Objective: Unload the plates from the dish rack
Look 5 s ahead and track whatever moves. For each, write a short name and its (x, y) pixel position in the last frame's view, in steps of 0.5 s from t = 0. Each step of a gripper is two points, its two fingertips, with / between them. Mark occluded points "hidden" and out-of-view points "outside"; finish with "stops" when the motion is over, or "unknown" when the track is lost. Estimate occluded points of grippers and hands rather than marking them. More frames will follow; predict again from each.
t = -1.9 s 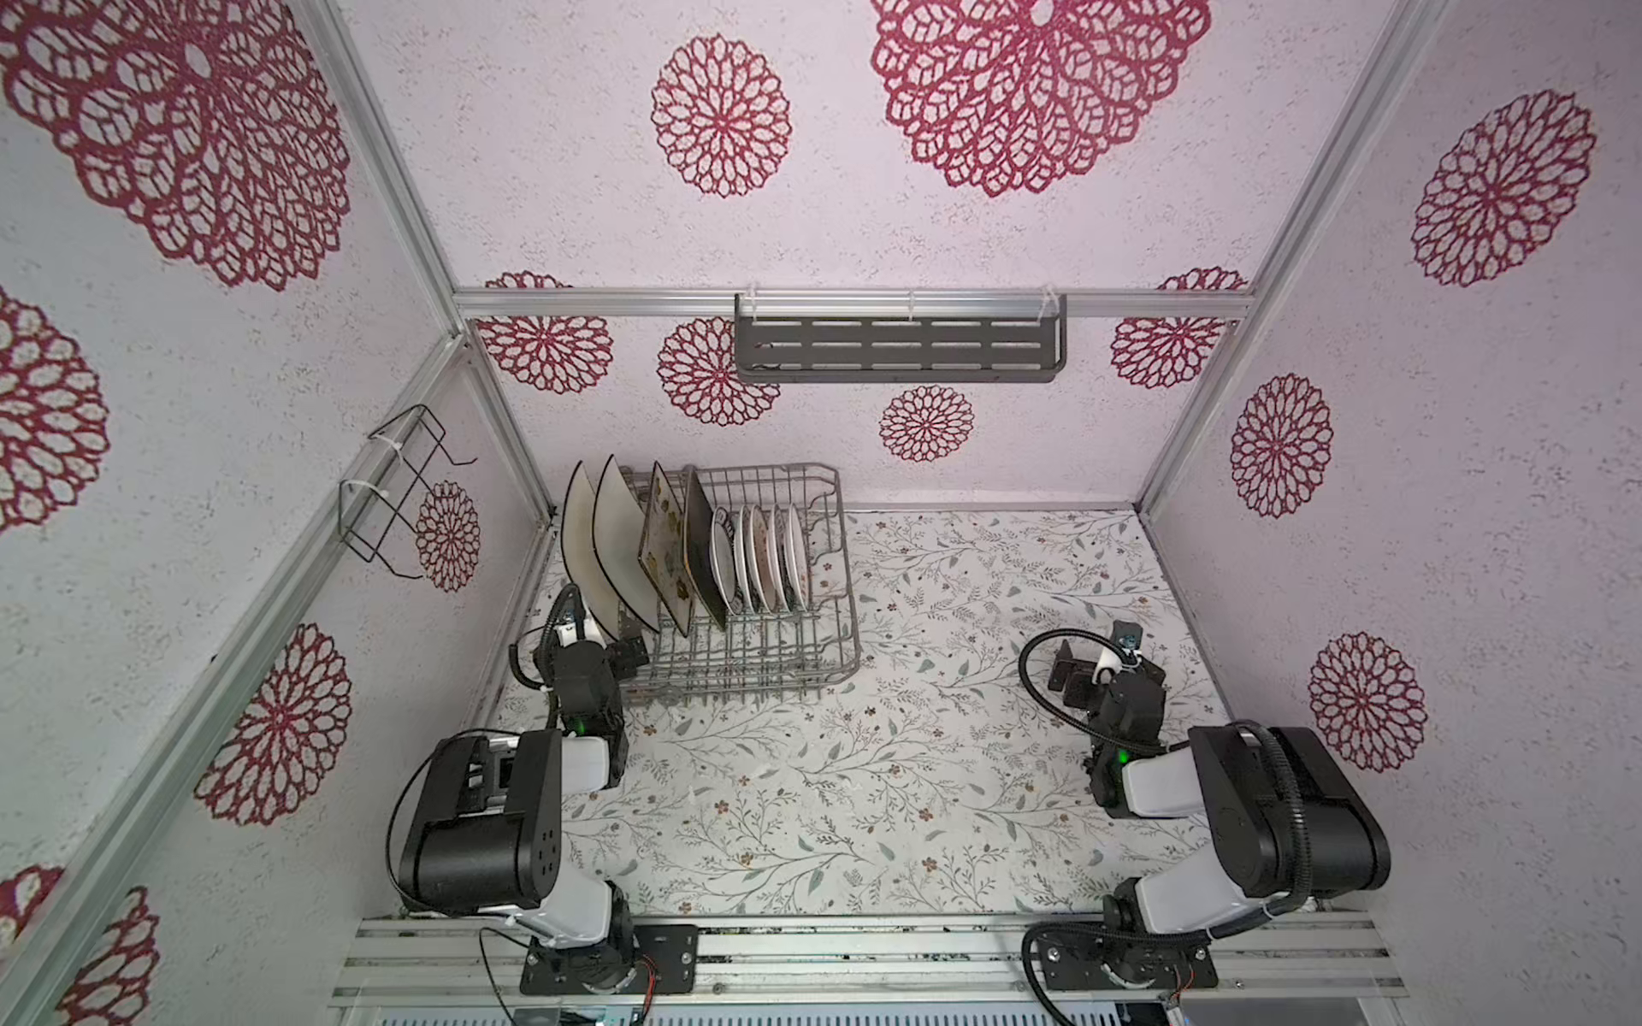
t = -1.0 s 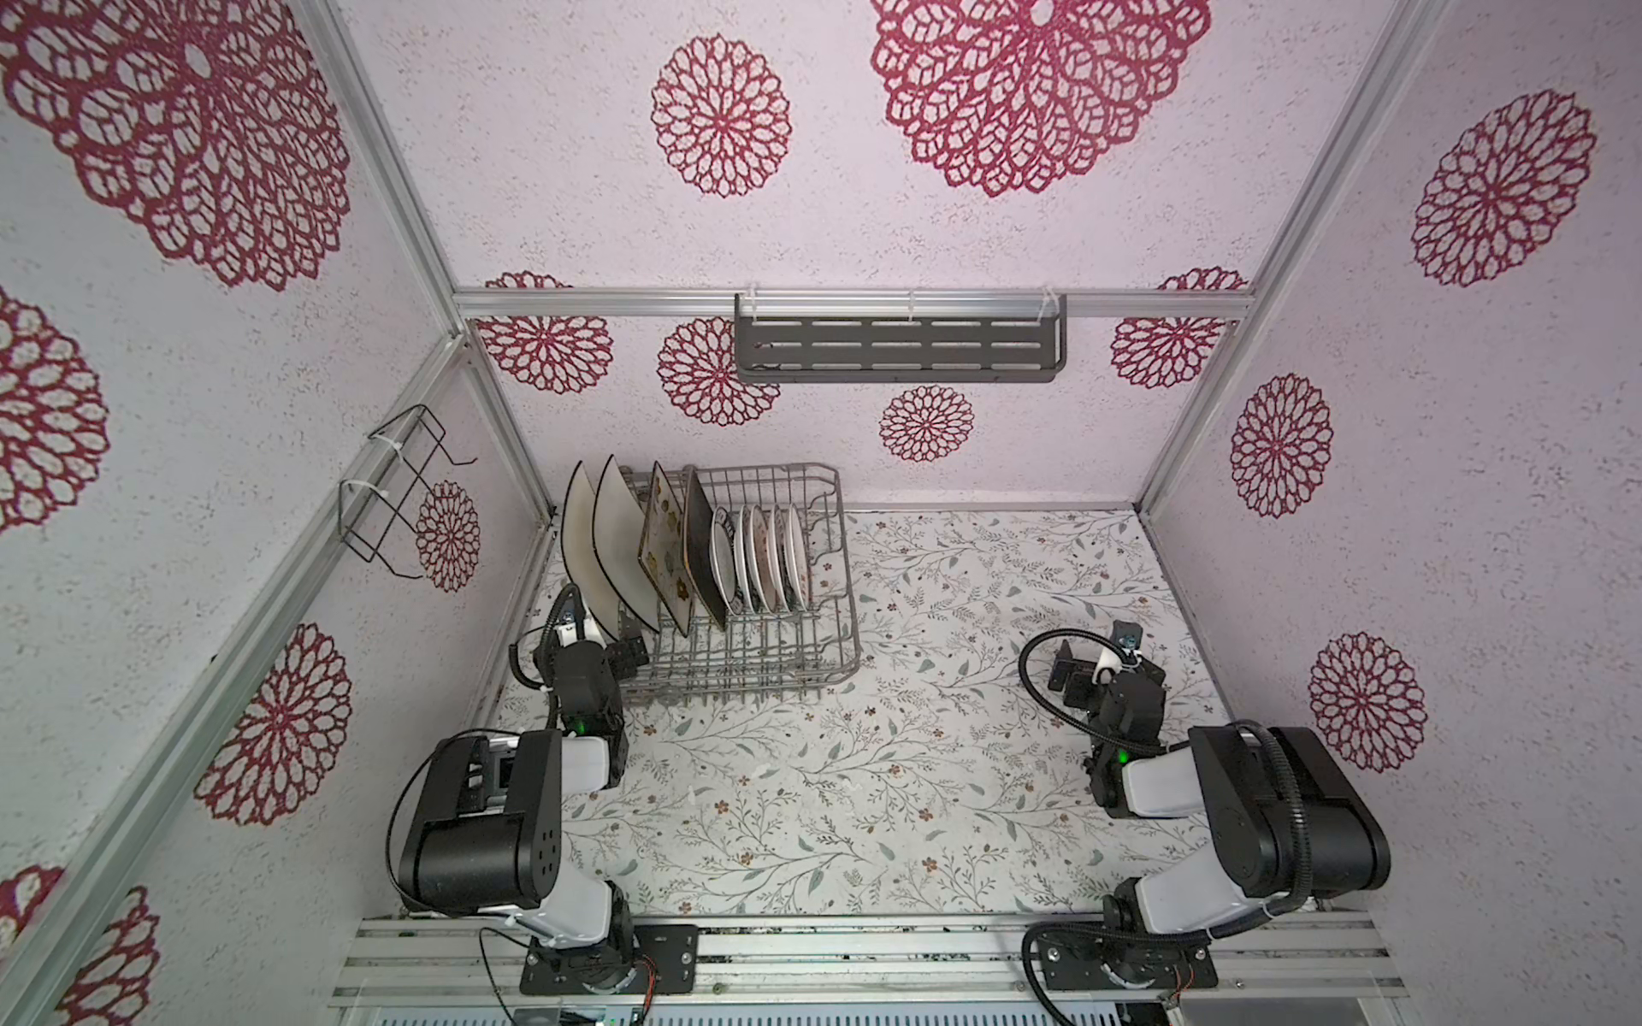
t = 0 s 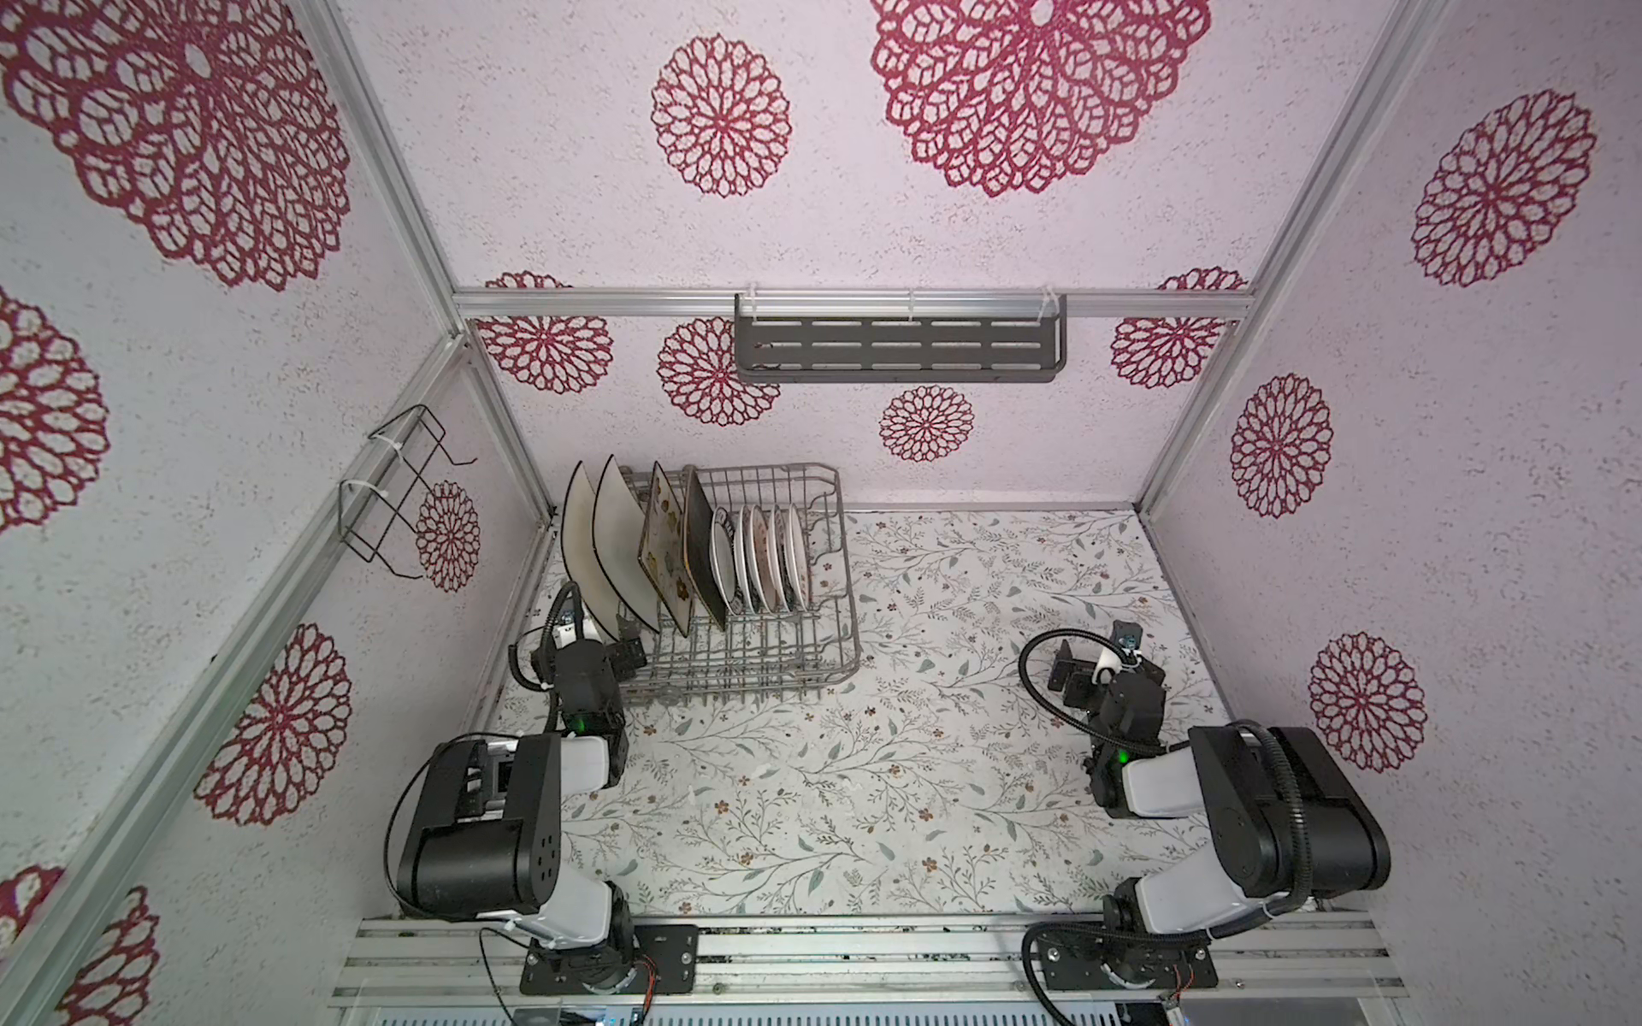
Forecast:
robot's left gripper: (556, 639)/(618, 620) (545, 506)/(627, 502) (501, 515)/(591, 511) (482, 547)/(556, 526) (505, 555)/(570, 532) (516, 564)/(578, 541) (525, 560)/(578, 541) (543, 581)/(597, 567) (512, 498)/(573, 488) (528, 470)/(576, 464) (550, 487)/(585, 485)
robot's right gripper: (1063, 644)/(1130, 655) (1039, 606)/(1106, 606) (926, 587)/(984, 563) (882, 567)/(935, 549) (855, 566)/(902, 555) (828, 576)/(867, 567) (824, 585)/(863, 574) (824, 597)/(863, 585) stops

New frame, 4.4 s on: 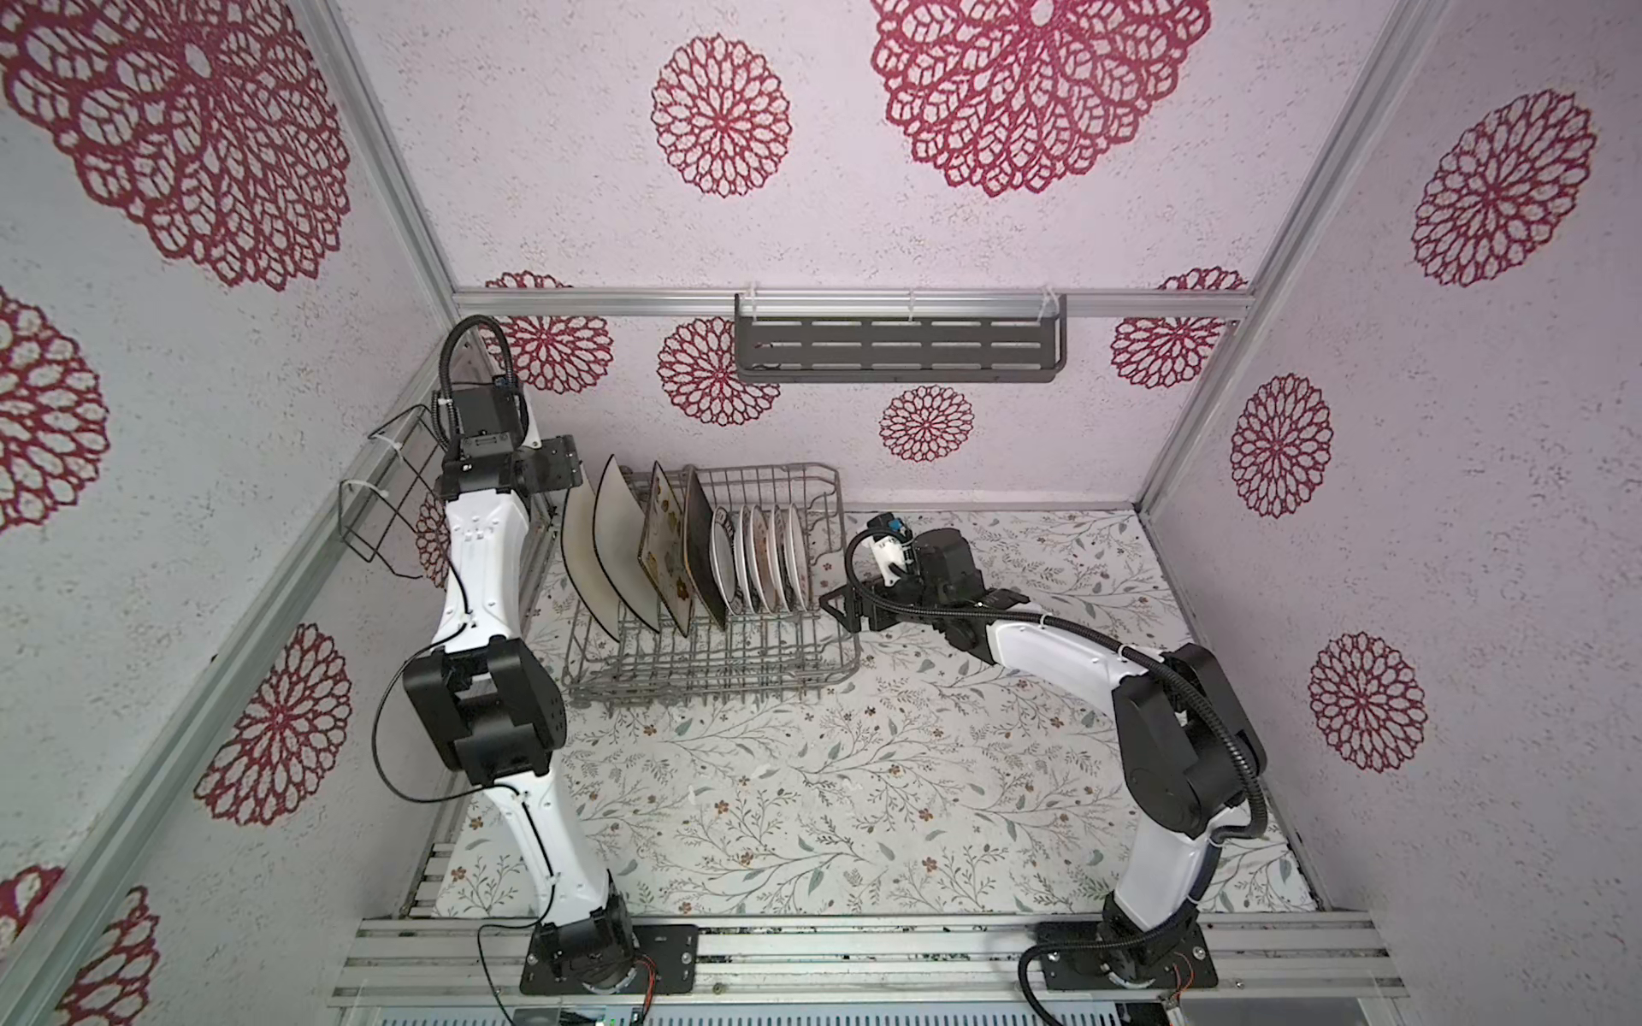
white square plate with black rim: (588, 549) (588, 549) (588, 549) (588, 549) (588, 549) (593, 549) (593, 549) (593, 549) (586, 543) (586, 526) (607, 508)
robot's left gripper: (521, 464)/(571, 457) (549, 484)/(585, 481) (560, 503)/(593, 501) (570, 513)/(594, 511) (572, 515)/(582, 515) (577, 513)/(583, 513) (577, 512)/(583, 512) (575, 516)/(582, 516) (563, 500)/(570, 501) (547, 478)/(554, 478) (531, 443)/(539, 443)

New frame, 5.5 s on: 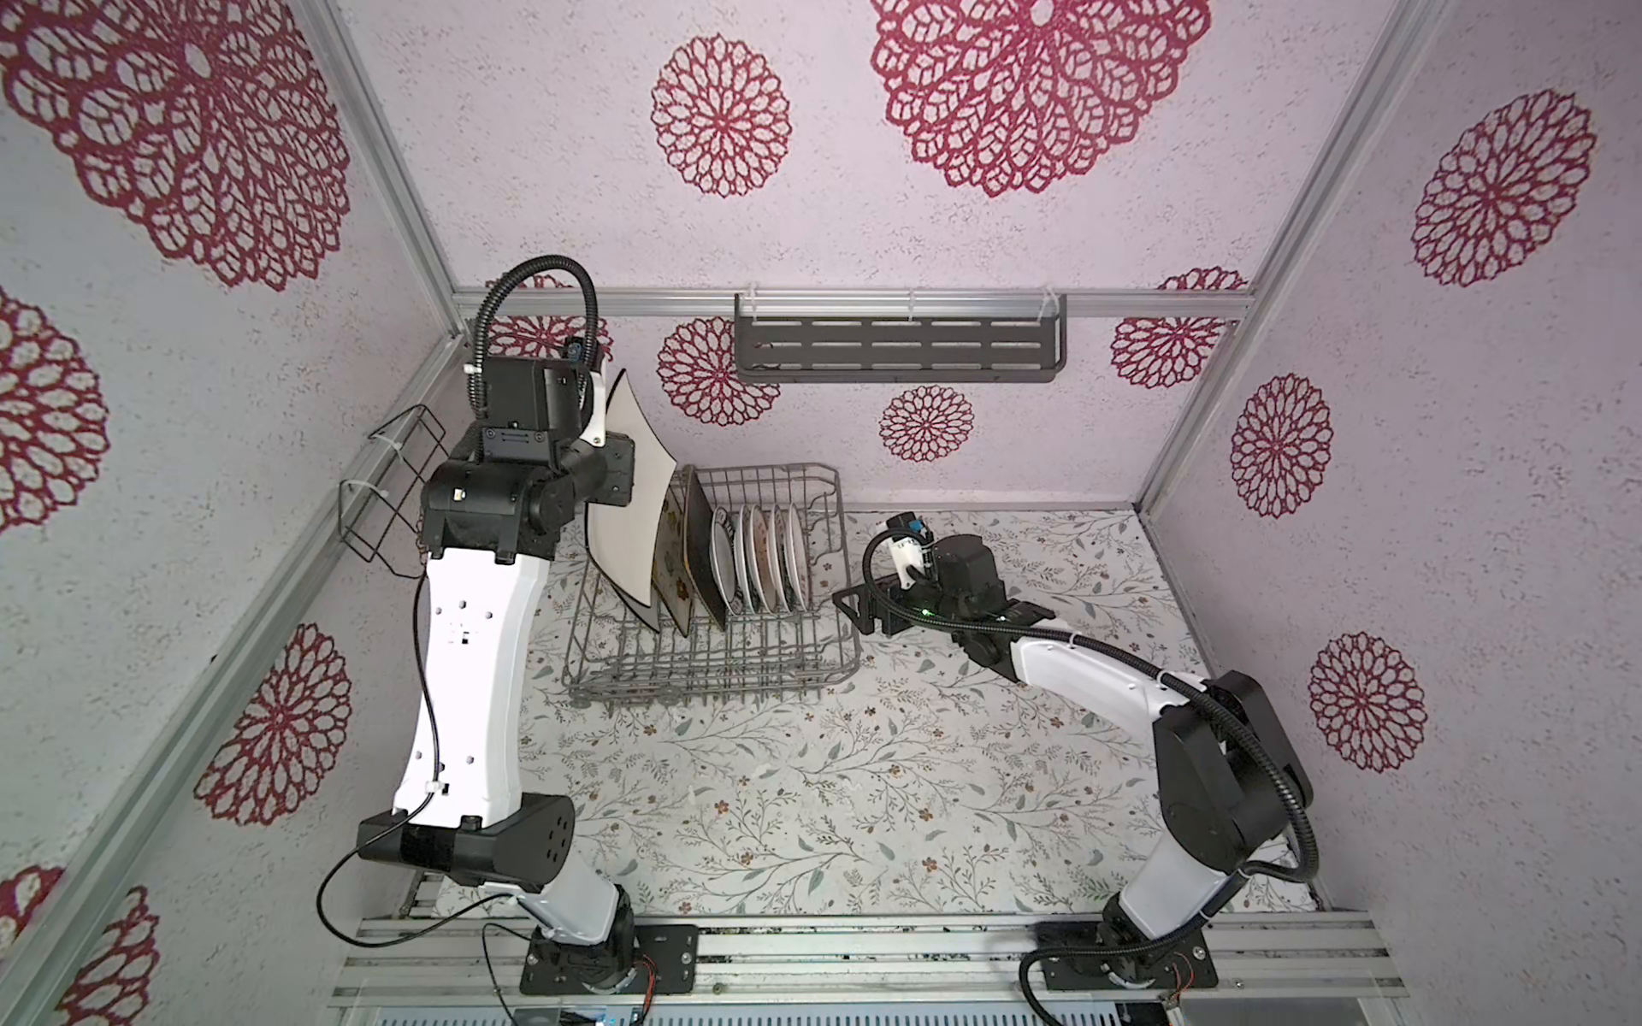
white square plate with black rim: (629, 490) (677, 511) (717, 531) (747, 543) (786, 550) (839, 581) (886, 598) (932, 612) (961, 624) (963, 633) (967, 641)
robot's left gripper: (597, 450)/(606, 452) (623, 468)/(632, 468) (671, 507)/(678, 507) (693, 522)/(700, 521) (724, 529)/(729, 527) (783, 552)/(788, 550) (863, 586)/(868, 584) (903, 585)/(908, 583) (925, 593)/(930, 591) (921, 606)/(926, 605) (925, 614)/(930, 612)
robot's right gripper: (834, 598)/(874, 585) (840, 590)/(881, 575) (855, 583)/(901, 565) (871, 572)/(920, 555) (883, 560)/(933, 545) (895, 557)/(948, 544) (919, 574)/(974, 563) (970, 576)/(1029, 572) (1029, 581)/(1088, 598) (1037, 593)/(1093, 615) (1034, 596)/(1089, 618)

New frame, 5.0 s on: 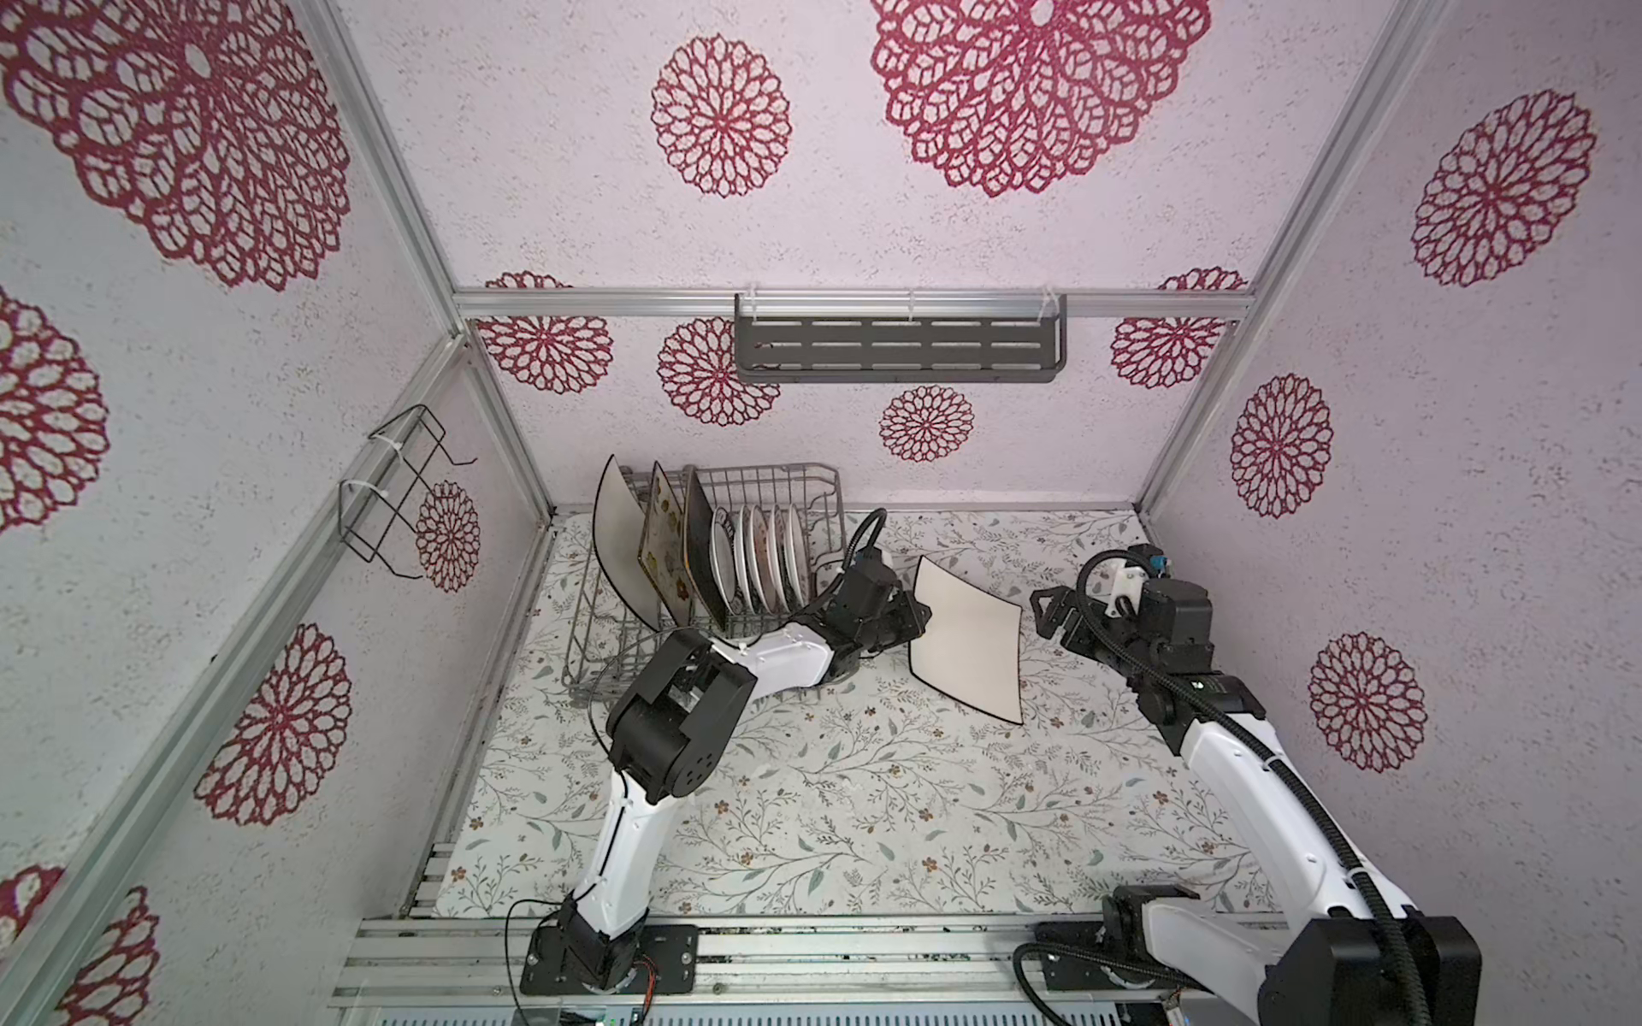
white square plate with black rim: (967, 641) (981, 669) (992, 697) (978, 727) (965, 751) (957, 757) (957, 757) (959, 759) (960, 779) (948, 786) (933, 791)
robot's left gripper: (926, 614)/(930, 612) (944, 630)/(948, 629) (944, 690)/(949, 689) (930, 719)/(934, 718) (905, 738)/(910, 737) (898, 744)/(903, 743) (898, 744)/(902, 743) (899, 750)/(903, 748) (880, 791)/(892, 787) (876, 795)/(892, 791) (843, 799)/(867, 794)
robot's right gripper: (1034, 596)/(1089, 618) (1035, 605)/(1090, 629) (1036, 613)/(1090, 638) (1039, 614)/(1094, 640) (1039, 619)/(1094, 645) (1019, 639)/(1066, 668) (985, 695)/(1036, 726) (988, 725)/(1047, 753) (981, 728)/(1039, 752) (966, 739)/(1019, 756) (948, 754)/(992, 766)

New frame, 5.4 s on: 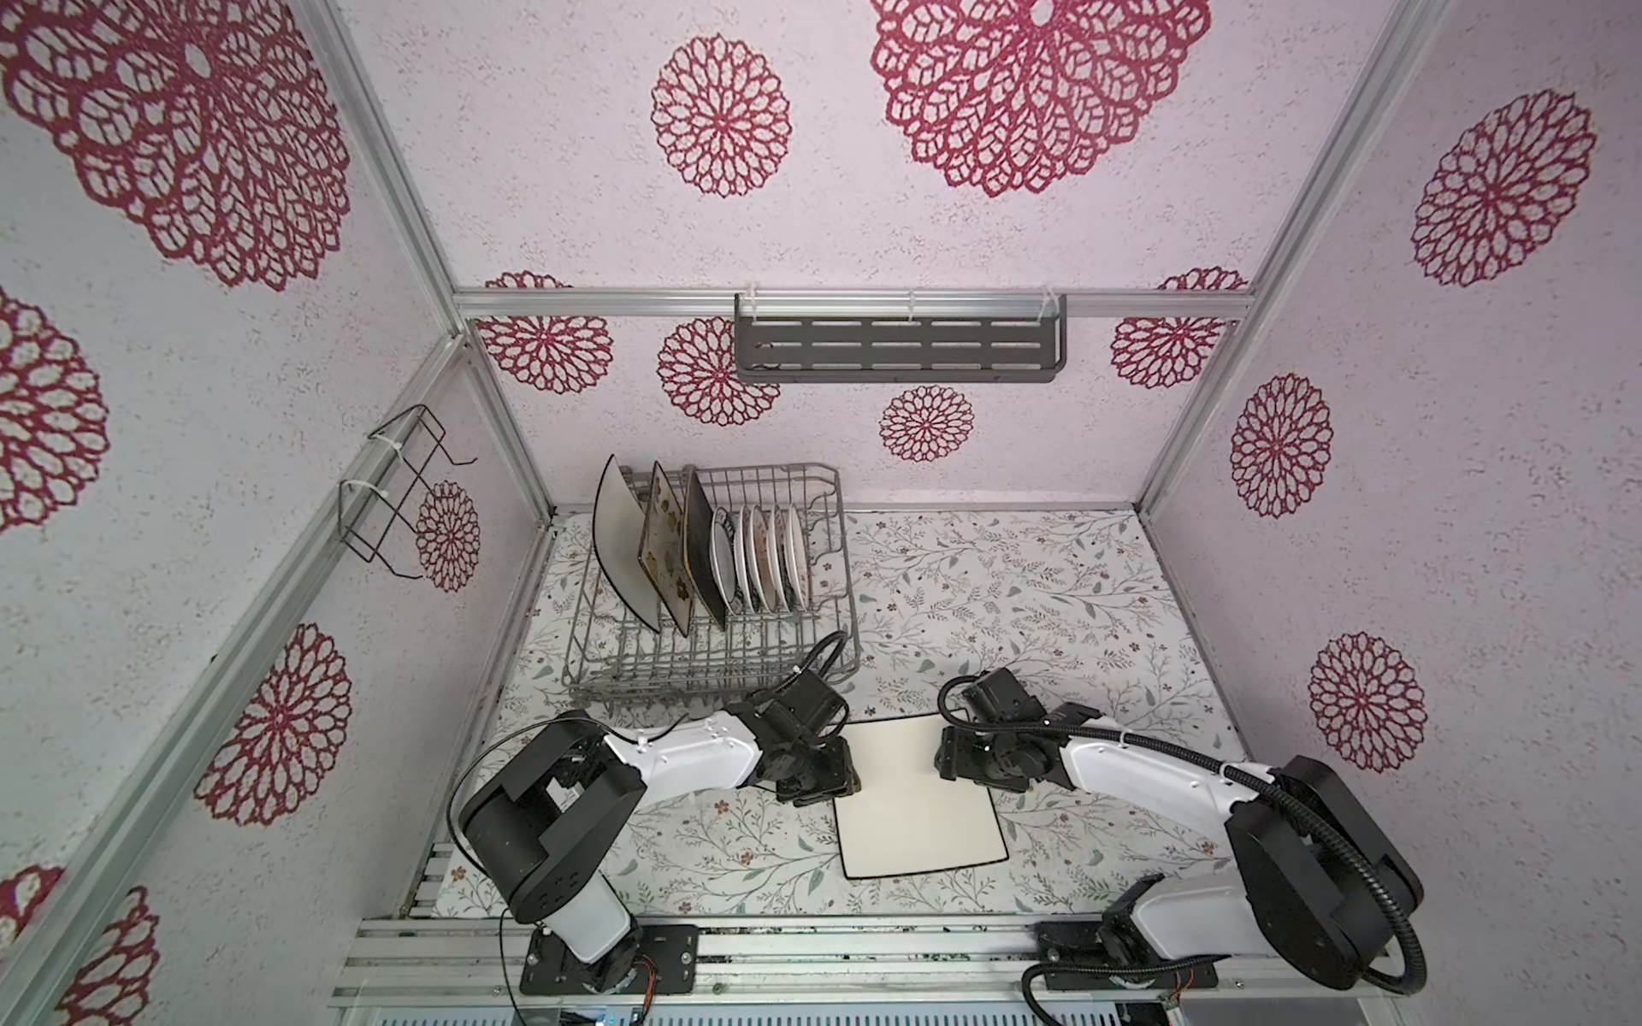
robot's left gripper: (830, 796)/(854, 790) (808, 793)/(848, 784) (751, 758)/(815, 756) (624, 613)/(700, 607) (555, 523)/(628, 518) (551, 496)/(613, 492) (564, 488)/(617, 486) (578, 497)/(616, 497) (585, 504)/(608, 504) (599, 508)/(605, 508) (599, 507)/(604, 507)
robot's right gripper: (935, 764)/(981, 774) (926, 774)/(988, 787) (934, 726)/(1001, 731) (910, 685)/(977, 677) (899, 677)/(963, 666) (914, 681)/(981, 671) (927, 677)/(994, 670) stops

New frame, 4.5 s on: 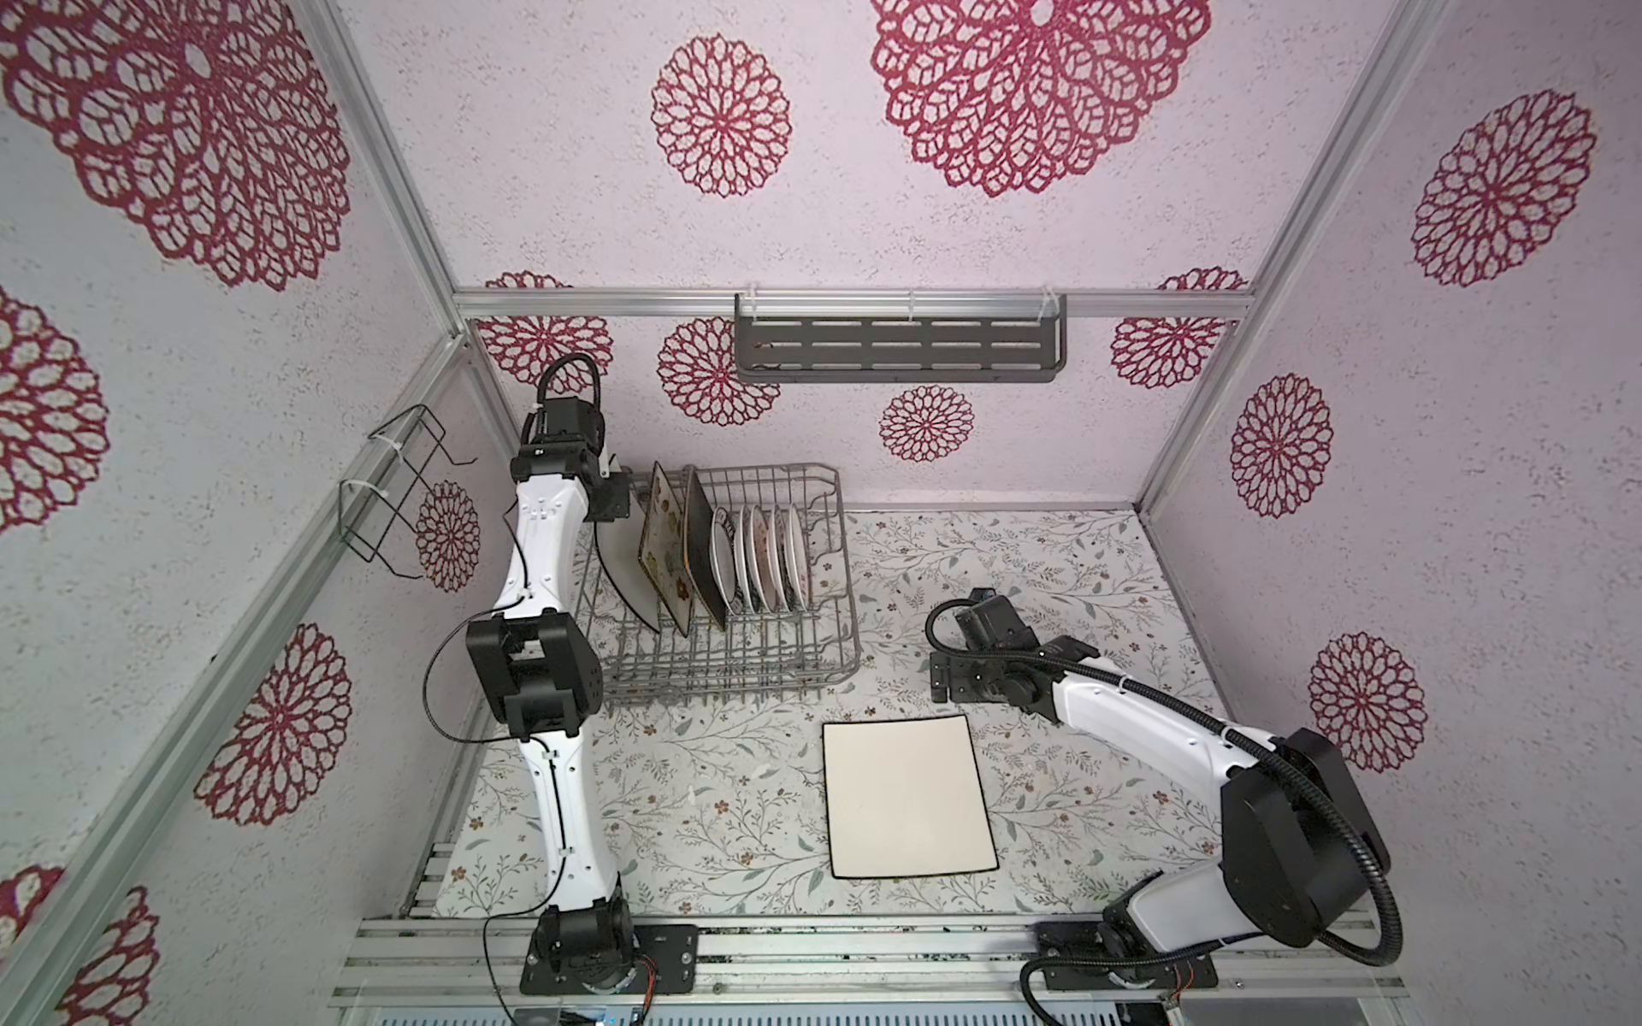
white square plate with black rim: (623, 544) (623, 544) (623, 543) (621, 539) (606, 530) (591, 508) (578, 482) (585, 467) (624, 482) (675, 523) (738, 572)
robot's left gripper: (599, 508)/(605, 508) (599, 507)/(604, 507) (596, 507)/(602, 507) (593, 500)/(597, 500) (578, 489)/(581, 489) (561, 464)/(565, 464) (550, 436)/(554, 436) (542, 421)/(547, 421) (577, 444)/(582, 444) (618, 484)/(621, 483) (687, 540)/(690, 539)

